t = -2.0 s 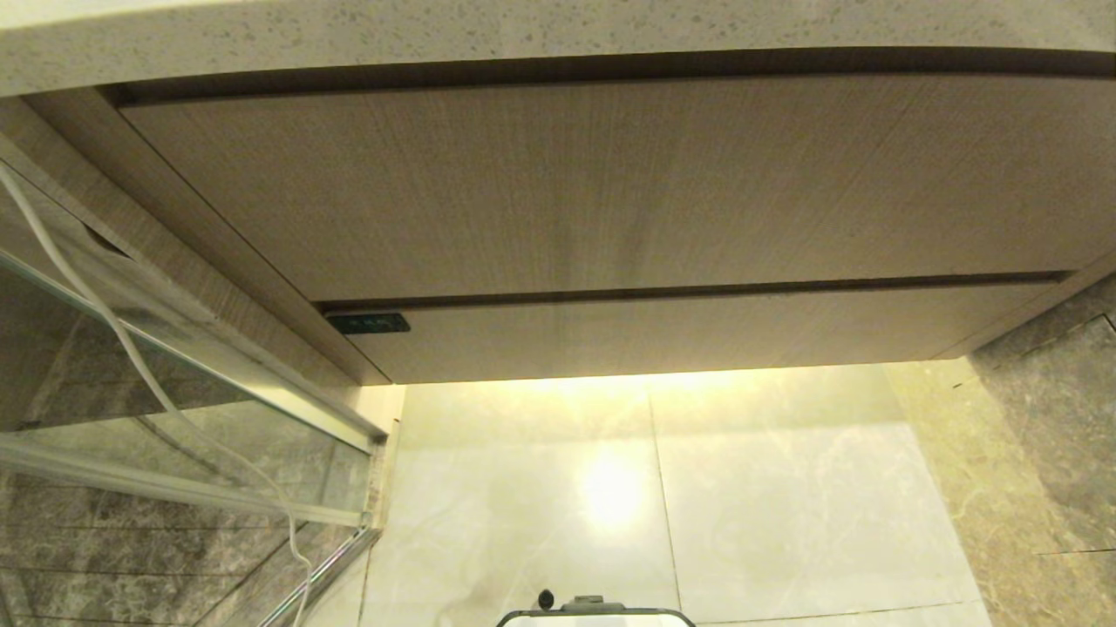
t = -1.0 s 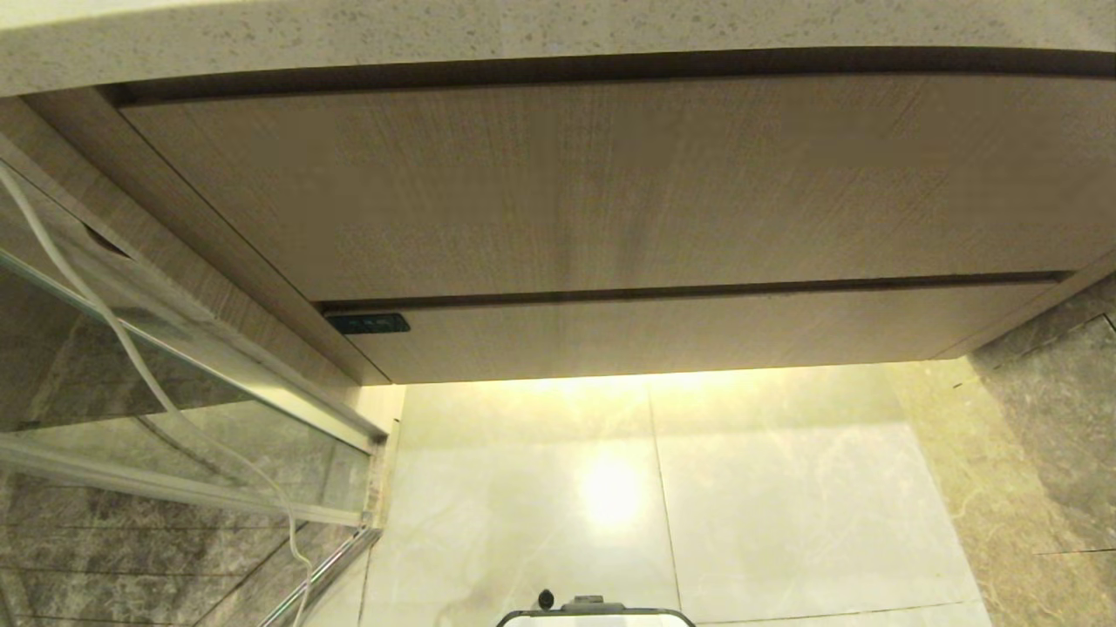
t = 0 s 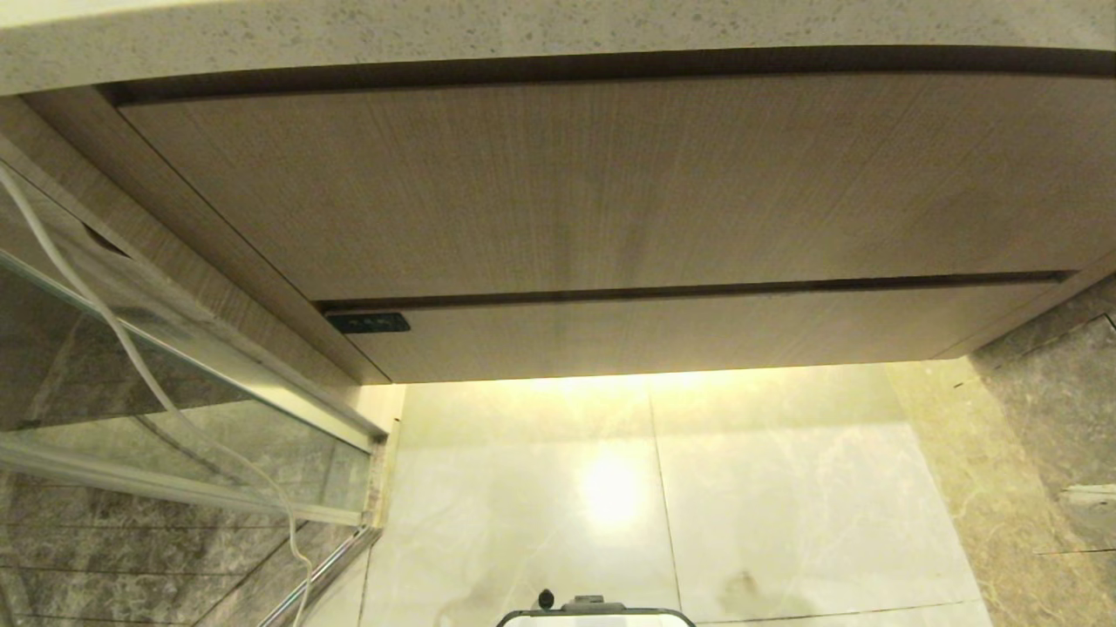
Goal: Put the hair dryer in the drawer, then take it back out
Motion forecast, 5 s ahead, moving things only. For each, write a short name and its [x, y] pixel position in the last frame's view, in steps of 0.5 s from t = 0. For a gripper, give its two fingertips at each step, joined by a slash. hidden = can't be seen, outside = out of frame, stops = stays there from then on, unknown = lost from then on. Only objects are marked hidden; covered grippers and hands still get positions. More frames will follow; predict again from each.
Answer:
robot's right gripper: [1054, 512]/[1056, 510] [981, 537]/[1002, 486] [870, 476]/[888, 393] [802, 457]/[817, 370] [804, 428]/[821, 345] [783, 408]/[800, 328] [761, 387]/[779, 310] [755, 371]/[775, 297] [754, 374]/[774, 302] [751, 369]/[771, 298] [749, 380]/[767, 310]

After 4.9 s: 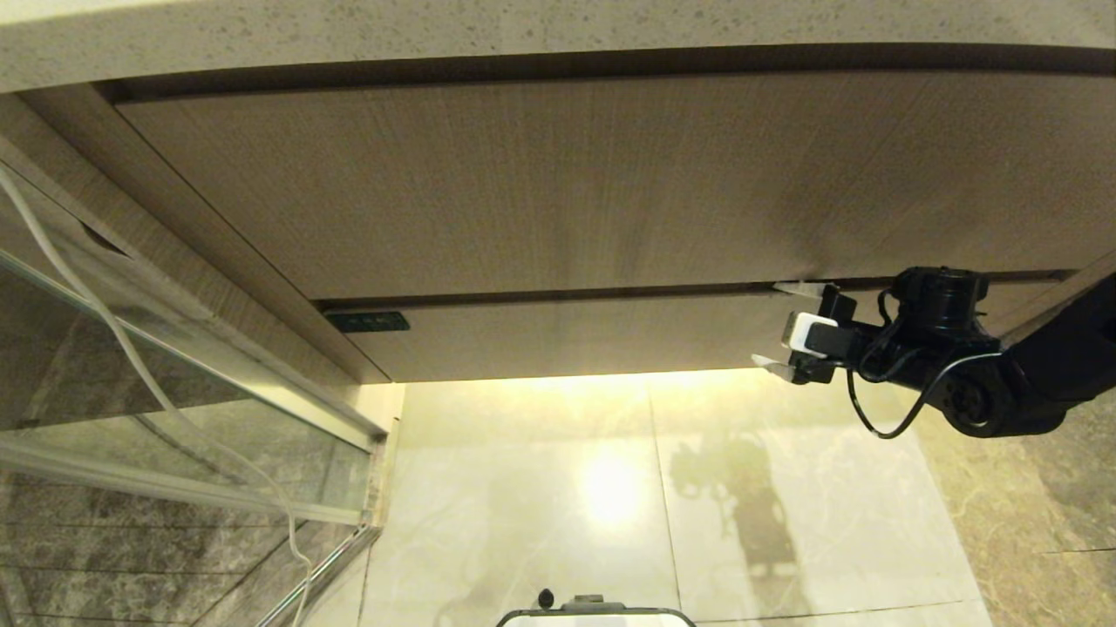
wide wooden drawer: [691, 331] [691, 331] [692, 341] [692, 352] [692, 357] [692, 368] [692, 376] [694, 385] [696, 399] [698, 415] [701, 433]
robot's right gripper: [749, 378]/[767, 308] [755, 394]/[769, 325] [766, 408]/[778, 338] [773, 416]/[786, 346] [772, 414]/[785, 344] [782, 428]/[793, 355] [799, 424]/[810, 349] [856, 459]/[874, 381] [894, 473]/[934, 397] [939, 504]/[991, 445] [1048, 588]/[1052, 585]

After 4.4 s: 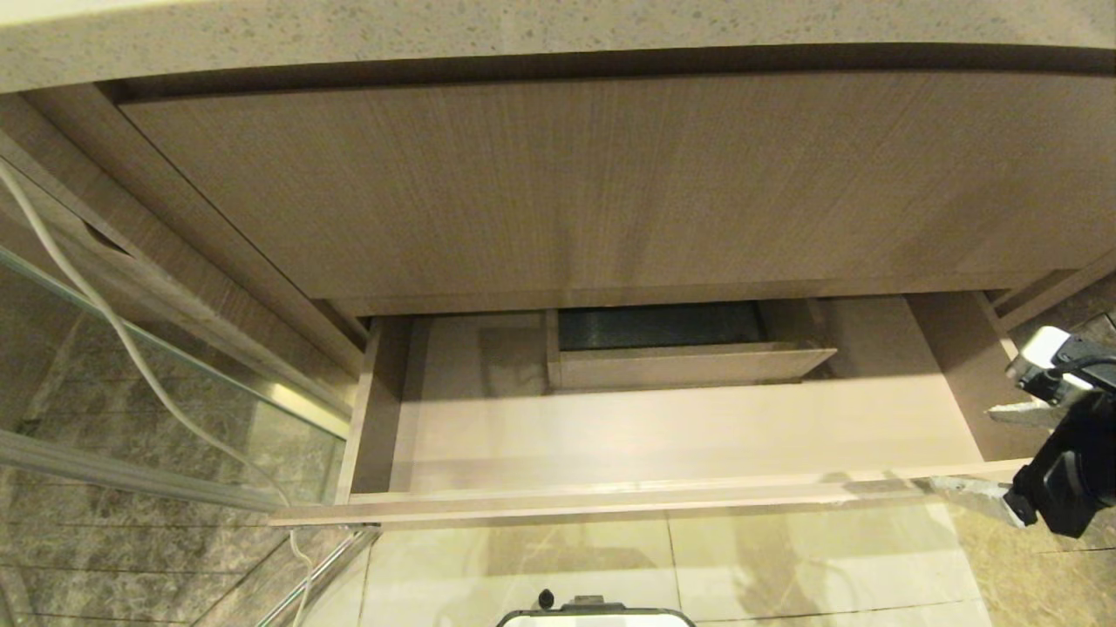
wide wooden drawer: [697, 411] [701, 429] [704, 447] [706, 462] [706, 462] [706, 462] [706, 462] [706, 462] [706, 462] [700, 466] [694, 473]
robot's right gripper: [926, 498]/[981, 429] [1006, 569]/[1034, 540] [1098, 602]/[1100, 601] outside outside outside outside stops

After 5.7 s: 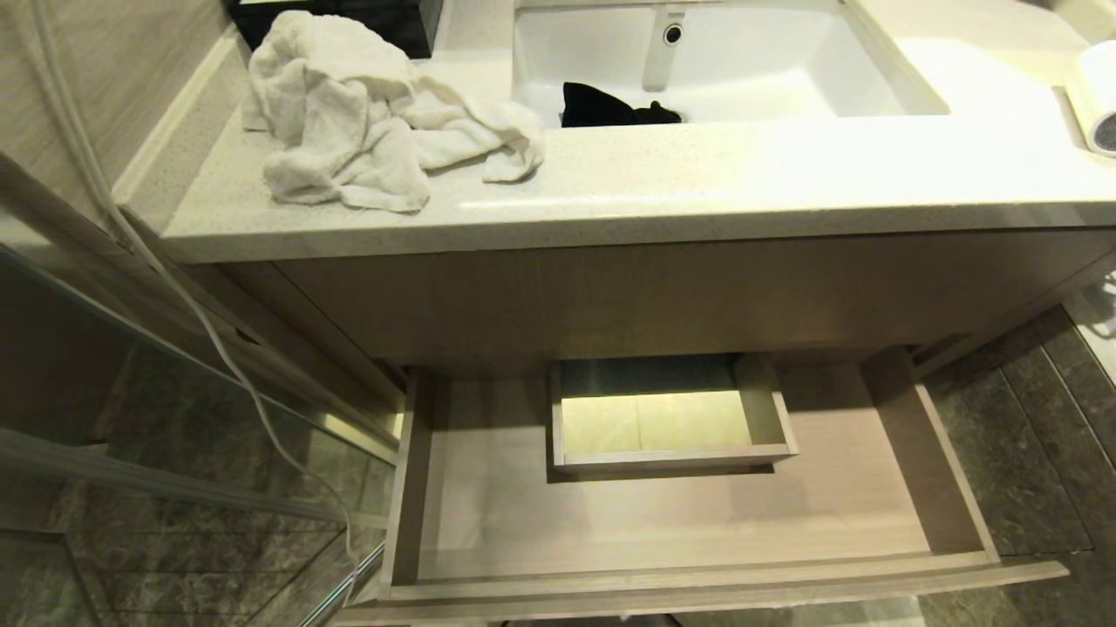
wide wooden drawer: [685, 482] [675, 489] [672, 492] [672, 512] [673, 534] [675, 565] [678, 597] [680, 610] stops

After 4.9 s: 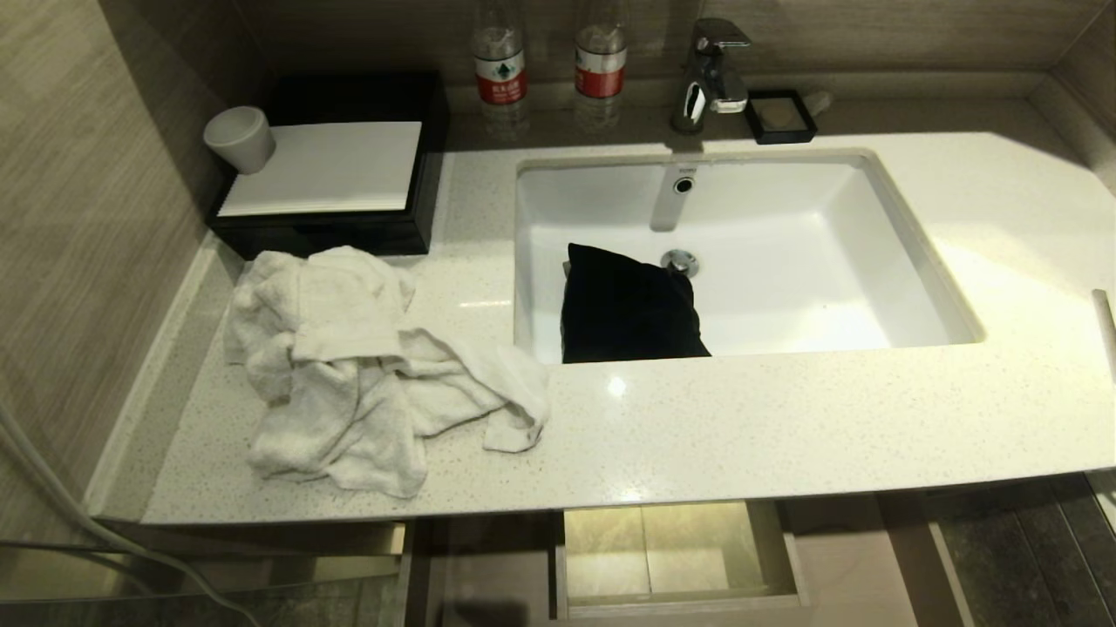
wide wooden drawer: [680, 610] [653, 592] [627, 575] [601, 559] [588, 556] stops
robot's right gripper: outside outside outside outside outside outside outside outside [1050, 295]/[1052, 293] [1035, 346]/[1036, 344] [938, 243]/[939, 241]

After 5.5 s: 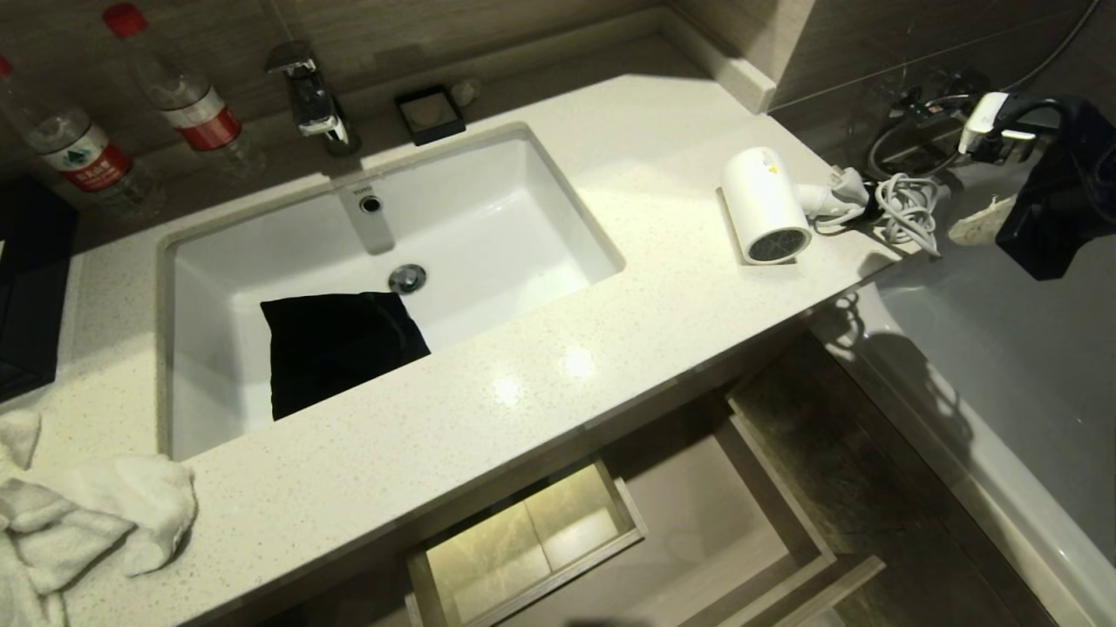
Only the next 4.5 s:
robot's right gripper: [942, 247]/[944, 245] [940, 258]/[941, 256] [918, 274]/[931, 257] [899, 270]/[928, 218] [871, 274]/[884, 208] [882, 267]/[907, 206] [893, 249]/[919, 182] [899, 286]/[912, 222] [917, 284]/[932, 212] [928, 275]/[945, 193]

